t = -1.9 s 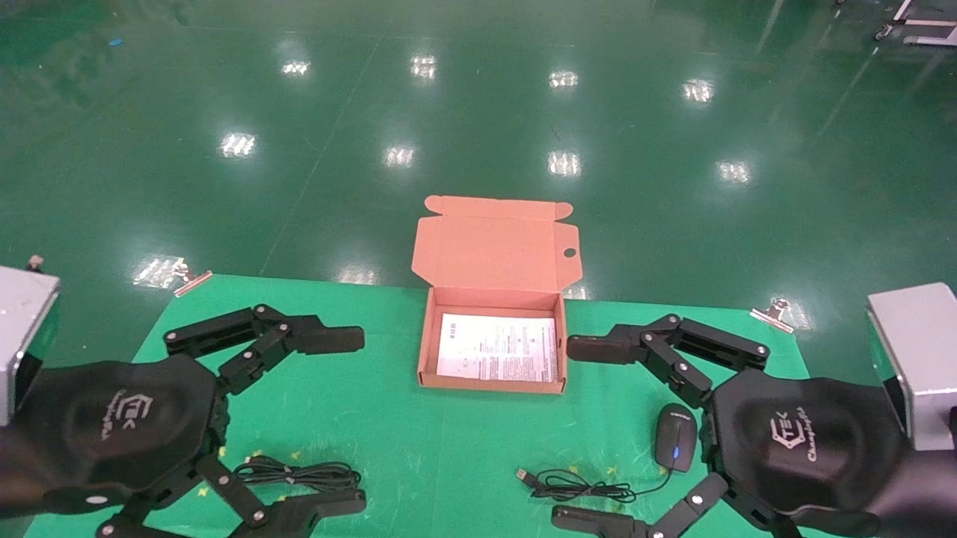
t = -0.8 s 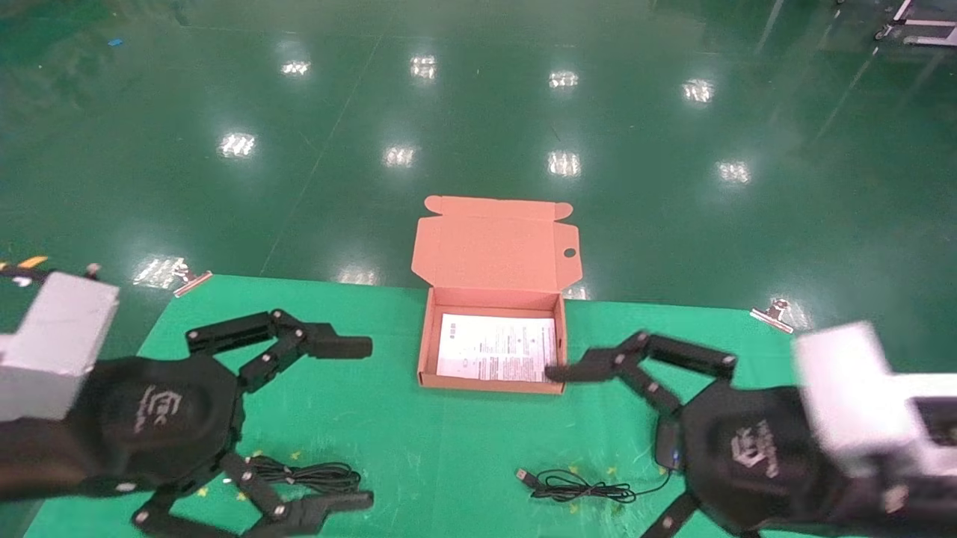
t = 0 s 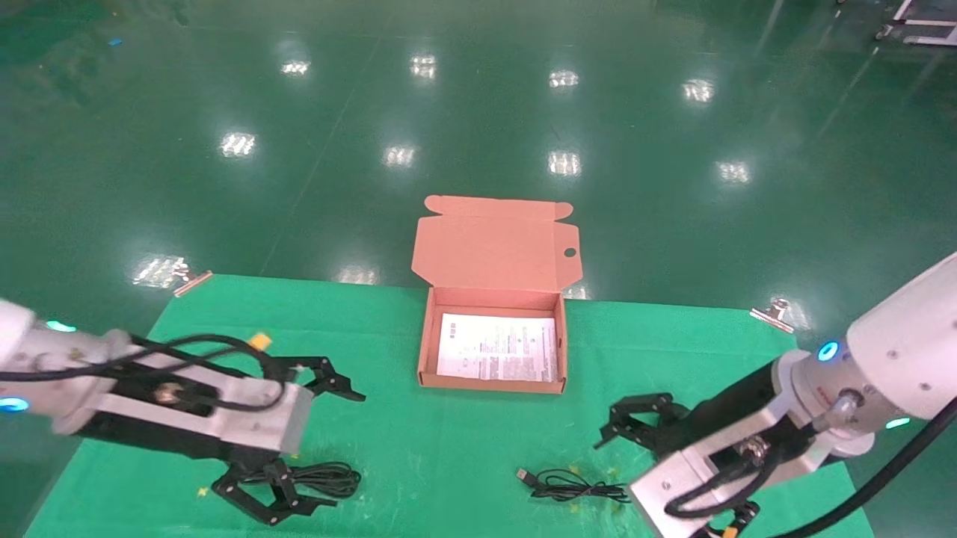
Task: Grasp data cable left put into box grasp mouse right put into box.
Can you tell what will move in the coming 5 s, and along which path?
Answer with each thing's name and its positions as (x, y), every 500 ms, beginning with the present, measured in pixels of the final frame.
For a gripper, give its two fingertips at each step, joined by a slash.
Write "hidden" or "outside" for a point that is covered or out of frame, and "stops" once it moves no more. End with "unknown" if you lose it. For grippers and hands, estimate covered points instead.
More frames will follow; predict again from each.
black coiled data cable: (298, 475) (298, 475) (298, 475) (298, 475) (298, 475) (298, 475) (298, 475) (298, 473) (301, 441) (315, 301) (336, 171)
black wired mouse: (673, 439) (673, 439) (673, 439) (673, 439) (673, 439) (673, 439) (673, 439) (673, 439) (667, 415) (638, 296) (520, 200)
robot's left gripper: (335, 501)/(360, 418) (296, 496)/(325, 428) (280, 505)/(300, 442) (290, 505)/(299, 445) (288, 508)/(294, 450) (286, 508)/(289, 451) (289, 502)/(291, 457) (292, 491)/(294, 469) (285, 471)/(286, 463) (301, 334)/(300, 327) (334, 195)/(332, 187)
robot's right gripper: outside/(597, 467) (660, 528)/(612, 466) (646, 536)/(608, 474) (629, 535)/(600, 473) (622, 532)/(598, 472) (620, 532)/(598, 473) (616, 527)/(598, 478) (610, 515)/(600, 490) (621, 476)/(618, 468) (635, 266)/(635, 261) (509, 115)/(510, 110)

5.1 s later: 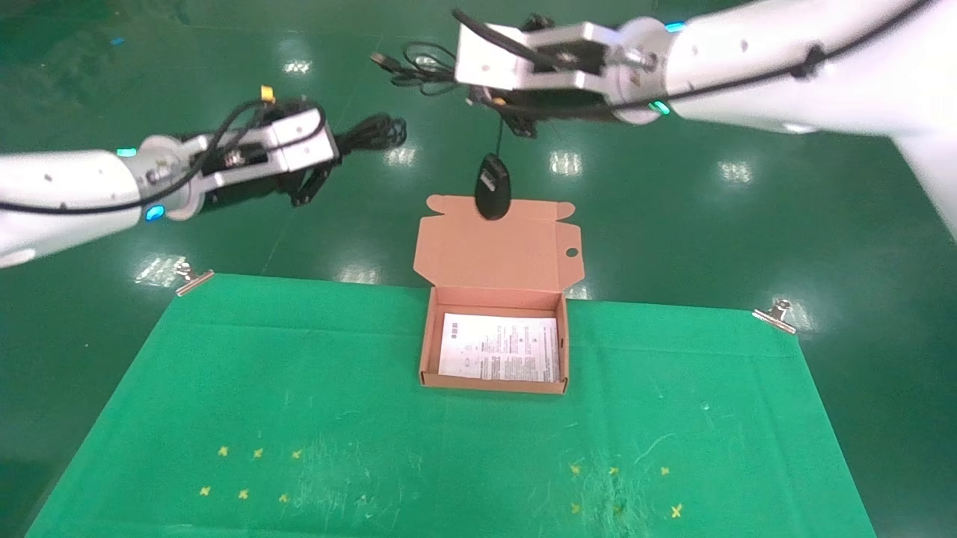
black coiled data cable: (341, 145) (345, 149) (292, 190) (281, 190) (271, 190) (291, 196) (323, 210) (434, 275) (455, 291) (477, 307) (489, 320)
black wired mouse: (492, 182) (498, 164) (474, 241) (463, 289) (452, 338) (463, 346) (472, 353) stops
robot's left gripper: (336, 177)/(333, 169) (334, 163)/(331, 155) (285, 198)/(283, 190) (259, 204)/(257, 196) (259, 205)/(256, 197) (261, 206)/(258, 198) (318, 228)/(316, 221) (418, 280)/(418, 273) (472, 320)/(473, 313) (485, 324)/(486, 317) (479, 318)/(479, 305)
robot's right gripper: (491, 102)/(492, 97) (461, 88)/(461, 82) (450, 155)/(451, 150) (436, 225)/(436, 220) (454, 284)/(455, 280) (480, 308)/(481, 304) (504, 298)/(509, 286) (569, 280)/(584, 249) (609, 283)/(633, 235) (619, 284)/(646, 231) (620, 276)/(647, 222)

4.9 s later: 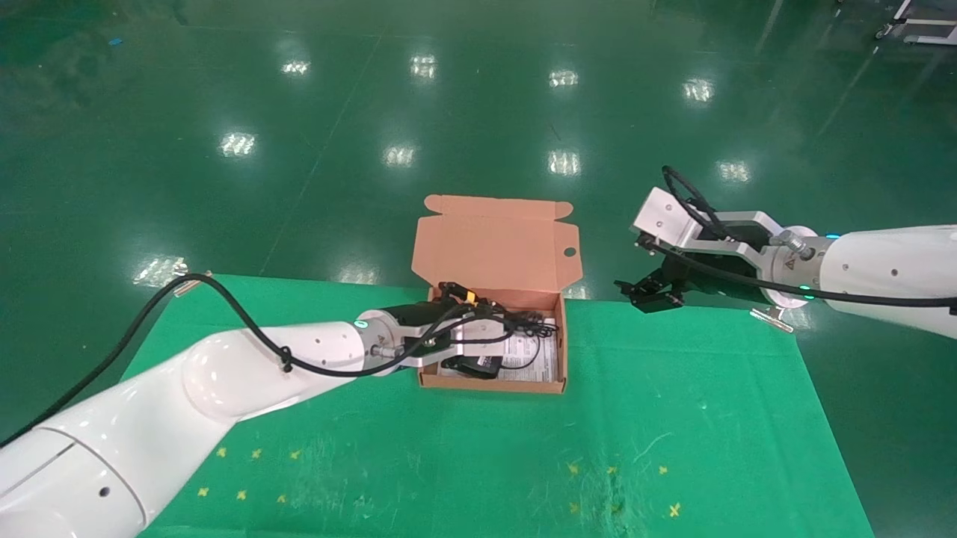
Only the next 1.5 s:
robot's left gripper: (482, 324)/(482, 313) (449, 253)/(444, 225) (442, 255)/(425, 209) (450, 290)/(422, 236)
robot's right gripper: (619, 282)/(647, 229) (635, 226)/(660, 165) (623, 260)/(646, 198) (576, 337)/(599, 276)

